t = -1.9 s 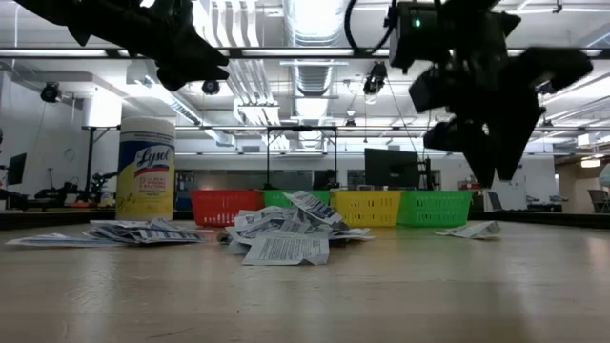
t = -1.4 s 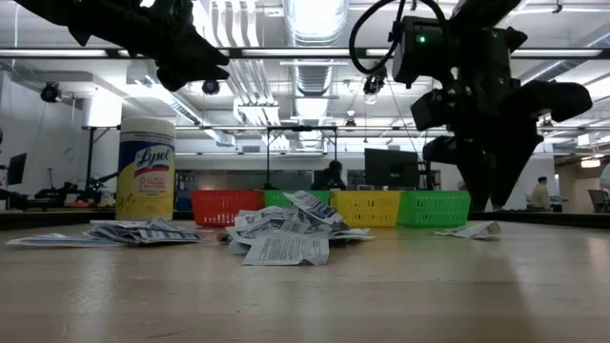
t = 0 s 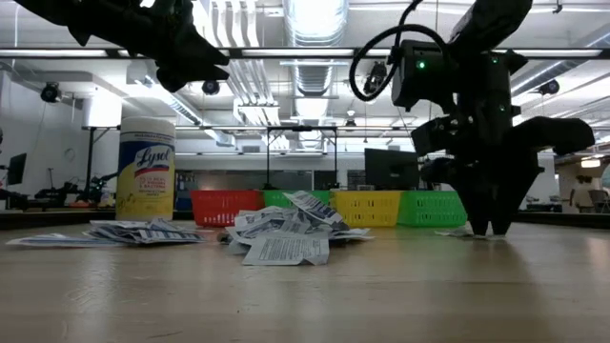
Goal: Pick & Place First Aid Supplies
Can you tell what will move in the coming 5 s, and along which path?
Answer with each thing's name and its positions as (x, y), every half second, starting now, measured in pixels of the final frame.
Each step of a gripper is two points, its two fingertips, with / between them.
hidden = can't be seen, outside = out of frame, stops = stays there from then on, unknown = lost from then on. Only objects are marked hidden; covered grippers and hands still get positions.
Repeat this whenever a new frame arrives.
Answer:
white first aid packet: (483, 232) (484, 232) (487, 232) (491, 232) (490, 232) (489, 230) (493, 219) (498, 202) (381, 102) (299, 59) (283, 138)
robot's right gripper: (502, 238)/(485, 239) (497, 243)/(489, 243) (494, 241)/(491, 241) (498, 205)/(482, 208) (524, 225)/(500, 228) (514, 241)/(495, 239) (504, 241)/(500, 240) (521, 215)/(521, 215) (391, 115)/(391, 115) (300, 71)/(300, 71) (279, 153)/(279, 153)

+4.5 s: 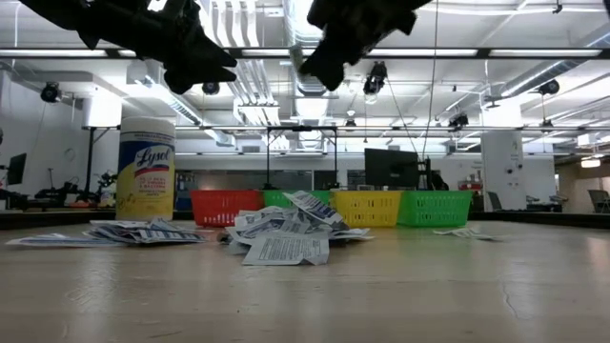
white first aid packet: (299, 59) (283, 138) (289, 185) hidden hidden hidden hidden hidden hidden hidden hidden
robot's right gripper: (300, 71)/(300, 71) (279, 153)/(279, 153) (293, 194)/(293, 194) (298, 198)/(299, 198) (311, 189)/(313, 191) (347, 145)/(346, 149) (419, 130)/(416, 134) (468, 162)/(464, 167) (456, 196)/(452, 198) (476, 210)/(468, 212) (475, 212)/(466, 214)

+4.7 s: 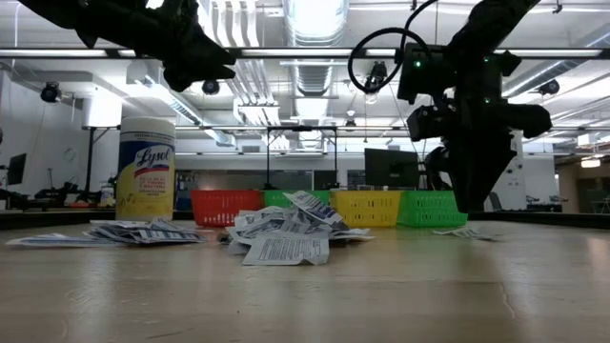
white first aid packet: (457, 232) (458, 230) (458, 228) (461, 225) (423, 148) (372, 50) (328, 62) (305, 134) (303, 181) hidden hidden
robot's left gripper: (233, 73)/(235, 61) (233, 73)/(235, 61) (233, 73)/(235, 61) (233, 73)/(235, 61) (233, 73)/(235, 60) (234, 72)/(235, 59) (234, 71)/(235, 59) (228, 59)/(228, 46) (216, 49)/(215, 36) (209, 46)/(208, 33) (209, 46)/(208, 33)
robot's right gripper: (474, 210)/(465, 212) (480, 216)/(470, 218) (490, 247)/(480, 248) (477, 242)/(476, 242) (446, 180)/(446, 180) (382, 22)/(382, 22) (315, 82)/(315, 82) (300, 140)/(300, 140) (305, 192)/(305, 192) (300, 202)/(300, 202) (304, 201)/(304, 201)

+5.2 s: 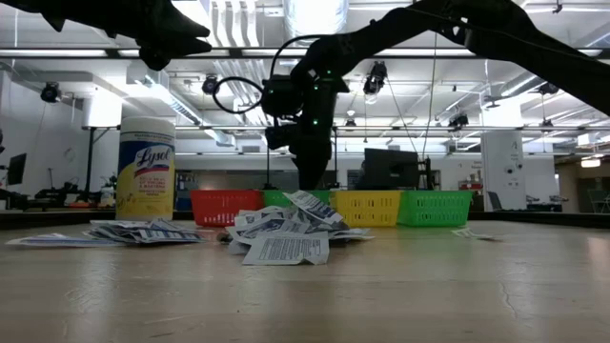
robot's right gripper: (304, 200)/(304, 200) (324, 166)/(323, 169) (327, 121)/(326, 129) (344, 131)/(339, 141) (378, 130)/(374, 141) (449, 148)/(448, 159) (476, 189)/(478, 197) (460, 195)/(467, 202) (458, 198)/(464, 204) (463, 202)/(469, 207) (459, 206)/(466, 211)

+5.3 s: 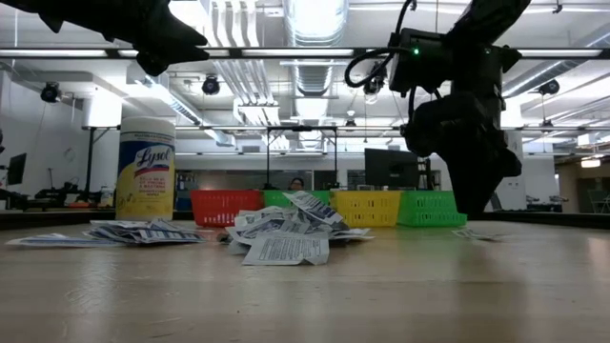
white first aid packet: (476, 235) (479, 230) (475, 232) (476, 227) (479, 227) (479, 230) (476, 229) (473, 229) (441, 200) (390, 151) (340, 103)
robot's right gripper: (465, 213)/(473, 218) (470, 249)/(478, 251) (471, 251)/(473, 251) (473, 251)/(474, 251) (465, 226)/(466, 226) (466, 226)/(467, 226) (469, 216)/(469, 215) (476, 238)/(474, 235) (475, 240)/(475, 239) (461, 222)/(461, 222) (334, 110)/(334, 110)

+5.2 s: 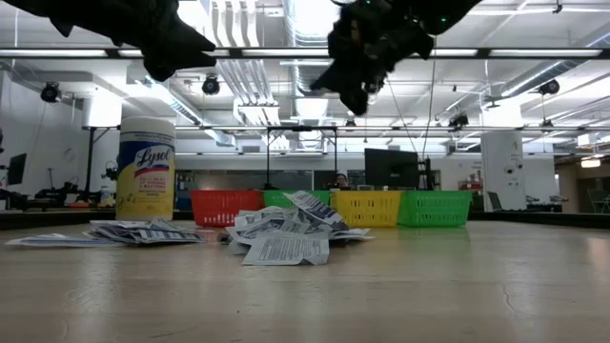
robot's right gripper: (311, 88)/(311, 88) (288, 141)/(288, 141) (291, 189)/(291, 190) (290, 196)/(291, 197) (291, 187)/(295, 190) (308, 159)/(309, 163) (324, 139)/(323, 145) (355, 113)/(354, 118) (378, 99)/(378, 105) (392, 118)/(392, 124) (402, 140)/(402, 145)

